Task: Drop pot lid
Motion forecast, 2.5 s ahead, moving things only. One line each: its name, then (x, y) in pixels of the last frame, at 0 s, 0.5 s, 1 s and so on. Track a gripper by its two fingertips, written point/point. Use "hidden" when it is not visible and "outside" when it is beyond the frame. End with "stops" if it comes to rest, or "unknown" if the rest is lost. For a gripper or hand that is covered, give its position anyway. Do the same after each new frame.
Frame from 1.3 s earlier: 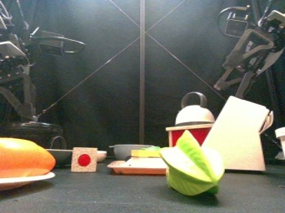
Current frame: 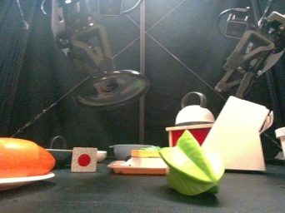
glass pot lid: (111, 88) (152, 84) (171, 77) (183, 68) (188, 65) (188, 70)
left gripper: (101, 79) (143, 76) (162, 71) (176, 63) (182, 60) (183, 65)
right gripper: (223, 68)/(216, 90) (216, 57)/(210, 81) (208, 49)/(205, 76) (203, 41)/(205, 74) (200, 42)/(206, 75) (204, 47)/(209, 79)

